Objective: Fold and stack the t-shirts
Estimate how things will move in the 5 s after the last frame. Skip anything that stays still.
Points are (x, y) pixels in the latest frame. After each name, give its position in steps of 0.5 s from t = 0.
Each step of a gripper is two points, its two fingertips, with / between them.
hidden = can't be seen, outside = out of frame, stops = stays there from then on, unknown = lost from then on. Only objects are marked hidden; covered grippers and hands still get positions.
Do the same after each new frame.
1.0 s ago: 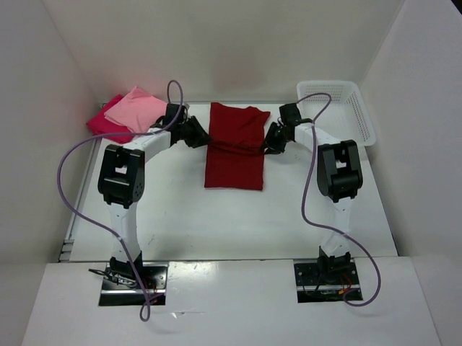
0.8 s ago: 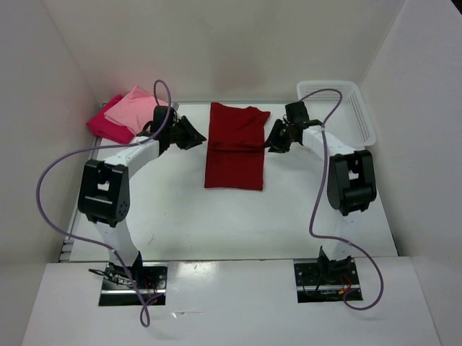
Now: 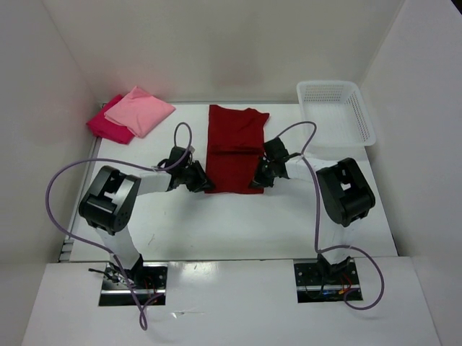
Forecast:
dark red t-shirt: (235, 150) (232, 163) (230, 167) (230, 167) (230, 167) (230, 167) (231, 167) (232, 178) (236, 176) (237, 164) (237, 159)
left gripper: (214, 186)/(212, 189) (205, 198)/(201, 202) (201, 200)/(196, 205) (203, 203)/(192, 211) (203, 205)/(194, 211) (202, 207)/(198, 211) (201, 208)/(199, 209) (194, 207)/(192, 209) (203, 171)/(201, 173) (209, 140)/(203, 145) (222, 140)/(213, 146)
right gripper: (250, 185)/(253, 187) (245, 182)/(248, 185) (236, 165)/(239, 167) (236, 154)/(239, 156) (243, 174)/(246, 175) (249, 195)/(252, 197) (254, 211)/(256, 213) (253, 214)/(255, 216) (261, 179)/(264, 182) (262, 146)/(266, 149) (256, 144)/(261, 147)

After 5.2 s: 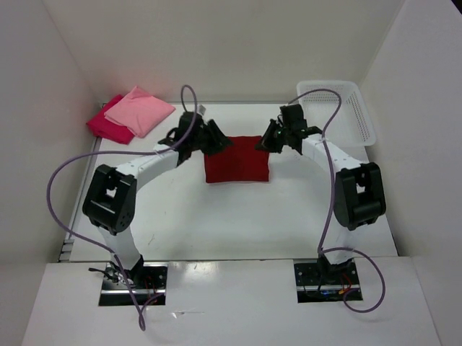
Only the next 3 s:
dark red t-shirt: (237, 159) (236, 164) (235, 171) (235, 172) (247, 150) (198, 132) (137, 116)
left gripper: (232, 143)/(223, 150) (225, 176)/(218, 182) (206, 171)/(193, 183) (214, 172)/(204, 179) (235, 137)/(231, 141) (185, 133)/(181, 144) (121, 134)/(117, 156)
right gripper: (255, 148)/(260, 150) (256, 177)/(261, 180) (254, 172)/(263, 178) (256, 172)/(266, 179) (261, 172)/(269, 179) (260, 178)/(270, 185) (258, 185)/(271, 192)

